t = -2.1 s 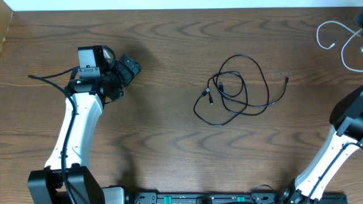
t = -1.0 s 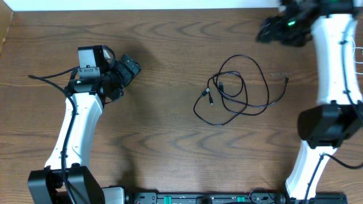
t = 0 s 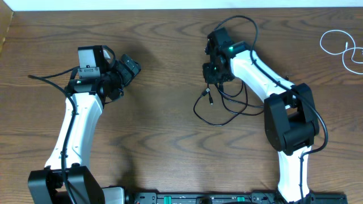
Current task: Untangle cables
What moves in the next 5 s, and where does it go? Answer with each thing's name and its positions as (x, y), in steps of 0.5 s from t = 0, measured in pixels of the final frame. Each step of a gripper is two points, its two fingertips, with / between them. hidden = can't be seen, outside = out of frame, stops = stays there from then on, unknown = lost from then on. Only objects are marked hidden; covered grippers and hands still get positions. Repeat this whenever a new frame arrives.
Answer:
black USB cable: (222, 96) (222, 96) (222, 98) (226, 84) (271, 48) (330, 84) (348, 120) (351, 114) stops
robot's right gripper: (209, 79)/(212, 79) (210, 80)/(215, 80) (212, 82)/(213, 82) (220, 64)/(220, 64) outside outside outside outside (293, 48)/(313, 54) (226, 88)/(241, 83) (220, 100)/(228, 97)

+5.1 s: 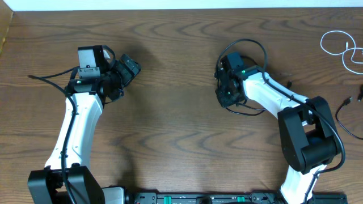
black cable: (251, 91) (251, 91) (261, 93) (278, 91) (307, 83) (335, 75) stops
robot's right gripper: (221, 101)/(228, 99) (226, 103)/(228, 102) (234, 104)/(234, 104) (322, 17)/(322, 17) outside outside (296, 33)/(325, 34) (268, 34)/(307, 32) (275, 63)/(316, 59) (287, 77)/(324, 79) (299, 104)/(332, 111)

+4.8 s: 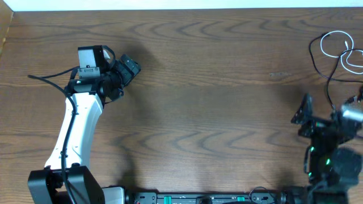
robot's left gripper: (122, 83)/(138, 64) (122, 83)/(138, 64) (122, 83)/(138, 64) (122, 83)/(138, 64) (121, 83)/(138, 64) (104, 71)/(133, 67) (100, 105)/(132, 106) (102, 115)/(133, 115) stops
robot's right gripper: (306, 95)/(341, 103) (288, 111)/(319, 117) stops

